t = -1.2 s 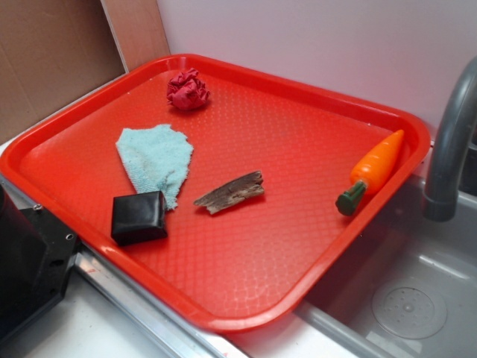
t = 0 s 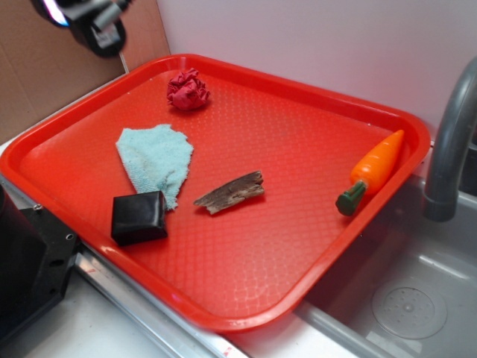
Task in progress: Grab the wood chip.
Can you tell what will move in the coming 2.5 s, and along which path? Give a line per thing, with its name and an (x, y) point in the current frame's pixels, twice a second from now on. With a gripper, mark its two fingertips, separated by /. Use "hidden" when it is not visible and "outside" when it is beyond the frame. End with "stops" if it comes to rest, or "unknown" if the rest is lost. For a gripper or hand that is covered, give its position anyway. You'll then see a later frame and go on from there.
brown wood chip: (232, 192) (232, 192) (233, 193) (237, 196) (240, 198) (214, 180)
black robot gripper: (110, 51)/(81, 6) (168, 144)/(140, 95) (210, 202)/(185, 156) (227, 209)/(208, 172) (244, 215)/(230, 188) (224, 197)/(212, 174)

